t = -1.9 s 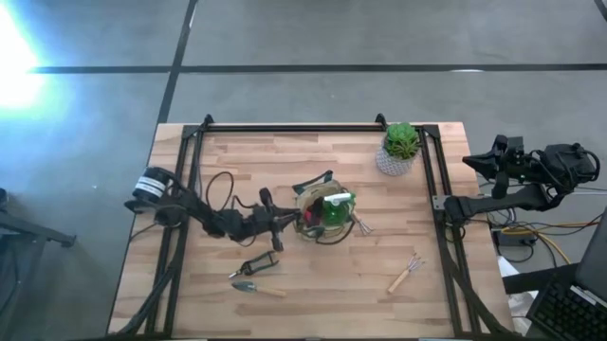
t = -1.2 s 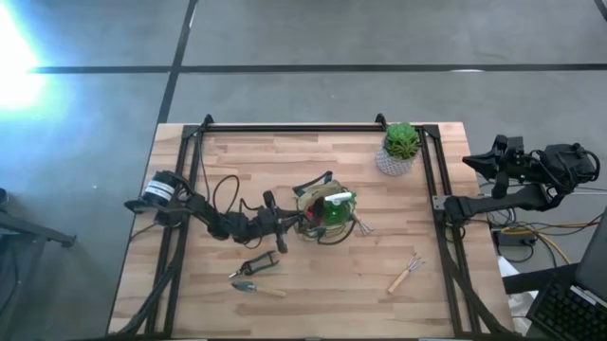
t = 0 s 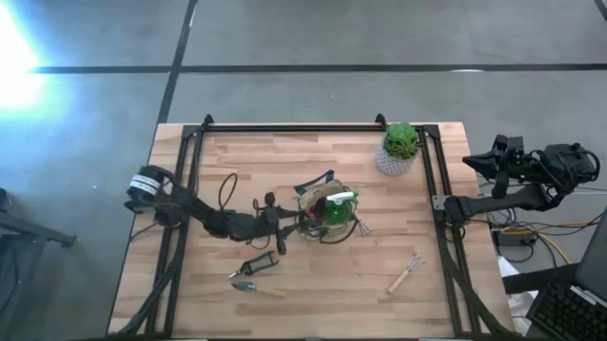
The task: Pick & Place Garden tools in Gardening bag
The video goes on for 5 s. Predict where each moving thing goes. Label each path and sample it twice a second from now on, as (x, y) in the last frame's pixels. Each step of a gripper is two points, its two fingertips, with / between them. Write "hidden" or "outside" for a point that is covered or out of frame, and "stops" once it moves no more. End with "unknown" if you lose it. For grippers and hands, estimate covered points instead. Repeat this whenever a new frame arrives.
robot's left gripper: (302, 214)/(305, 223) (293, 217)/(295, 227) (272, 226)/(274, 235) (265, 232)/(266, 241) (259, 238)/(260, 243) (263, 244)/(264, 249) (264, 247)/(265, 253) (267, 246)/(268, 252) (269, 243)/(270, 248) stops
robot's right gripper: (461, 160)/(461, 160) (461, 160)/(461, 160) (461, 160)/(461, 160) (461, 160)/(461, 160) (461, 160)/(461, 160) (461, 160)/(461, 160) (461, 160)/(461, 160) (461, 160)/(461, 160) (461, 159)/(461, 159) (441, 187)/(441, 187) (390, 180)/(390, 180)

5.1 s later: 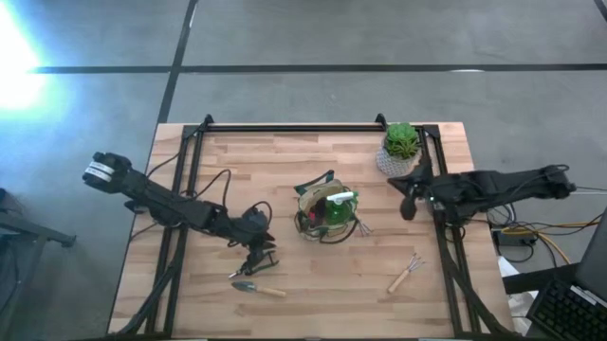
green spray bottle: (339, 207) (339, 207) (339, 207) (339, 207) (339, 207) (338, 208) (334, 215) (331, 220) stops
robot's left gripper: (274, 241)/(275, 246) (275, 244)/(276, 250) (277, 246)/(277, 252) (278, 246)/(278, 252) (277, 248)/(277, 254) (277, 248)/(276, 254) (276, 248)/(276, 254) (277, 249)/(277, 255) (290, 257)/(289, 264) (296, 243)/(296, 249) (296, 234)/(297, 240)
robot's right gripper: (387, 181)/(387, 181) (373, 176)/(373, 176) (371, 168)/(371, 168) (361, 169)/(361, 169) (351, 180)/(351, 180) (347, 190)/(347, 190) (344, 201)/(344, 201) (341, 204)/(341, 204) stops

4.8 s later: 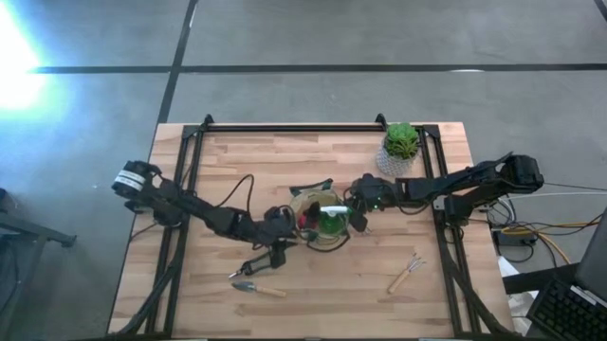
dark-handled pruning shears: (292, 220) (291, 211) (291, 202) (293, 193) stops
robot's left gripper: (296, 238)/(297, 244) (295, 230)/(296, 236) (292, 220)/(294, 225) (287, 207)/(289, 213) (275, 205)/(278, 211) (271, 206)/(274, 212) (267, 230)/(268, 236) (263, 246)/(264, 252) (260, 251)/(262, 257) (261, 251)/(263, 257) (265, 250)/(267, 256)
robot's right gripper: (341, 204)/(341, 204) (340, 212)/(340, 212) (340, 216)/(340, 216) (340, 216)/(340, 216) (340, 216)/(340, 216) (349, 208)/(349, 208) (365, 204)/(365, 204) (373, 200)/(373, 200) stops

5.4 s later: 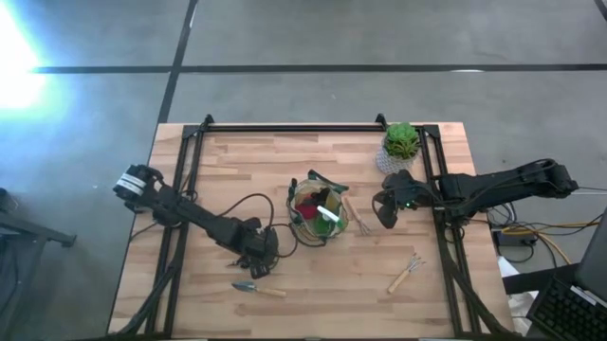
green garden snips: (254, 261) (260, 256) (265, 250) (265, 233) (264, 220) (275, 207) (298, 197) (319, 190) stops
robot's left gripper: (266, 252)/(266, 253) (265, 252)/(266, 253) (273, 243)/(273, 245) (279, 225)/(279, 227) (266, 204)/(266, 206) (275, 194)/(275, 196) (313, 186)/(313, 188) (324, 180)/(324, 182) stops
robot's right gripper: (373, 198)/(373, 198) (373, 198)/(373, 198) (373, 198)/(373, 198) (373, 196)/(373, 196) (370, 194)/(370, 194) (362, 188)/(362, 188) (361, 188)/(361, 188) (354, 180)/(354, 180) (348, 190)/(348, 183) (325, 191)/(326, 183) (318, 183)/(319, 176)

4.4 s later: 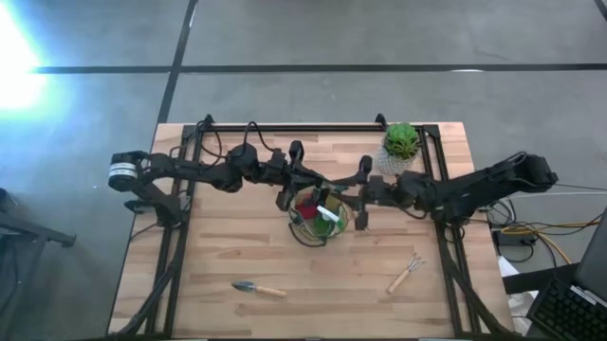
green garden snips: (321, 191) (320, 191) (320, 191) (319, 190) (318, 189) (317, 190) (317, 190) (320, 190) (326, 191) (339, 195) (353, 199)
robot's left gripper: (323, 178)/(322, 180) (323, 179)/(322, 181) (323, 178)/(323, 180) (323, 178)/(322, 180) (323, 179)/(322, 181) (324, 180)/(323, 186) (325, 177)/(321, 191) (317, 176)/(313, 191) (309, 177)/(306, 192) (288, 180)/(286, 196) (275, 188)/(273, 203)
robot's right gripper: (330, 192)/(331, 183) (316, 185)/(318, 179) (317, 183)/(319, 177) (317, 180)/(317, 177) (314, 179)/(315, 178) (314, 180)/(314, 179) (314, 180)/(314, 180) (318, 178)/(318, 178) (322, 179)/(322, 179) (350, 188)/(351, 188) (359, 190)/(359, 190)

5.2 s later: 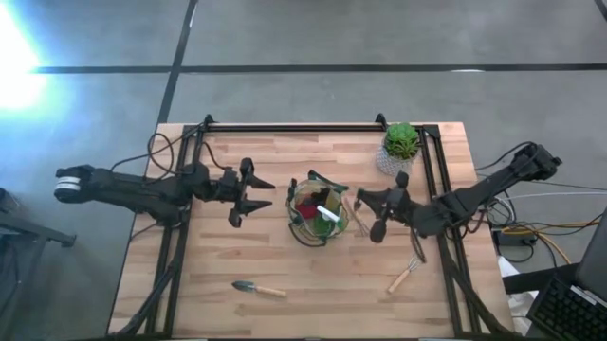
green garden snips: (358, 201) (356, 211) (352, 210) (347, 208) (344, 208) stops
robot's right gripper: (359, 194)/(360, 194) (357, 211)/(357, 211) (350, 202)/(350, 202) (347, 202)/(347, 202) (341, 204)/(341, 204) (340, 206)/(341, 206) (340, 209)/(340, 209) (339, 211)/(339, 211) (338, 213)/(340, 209) stops

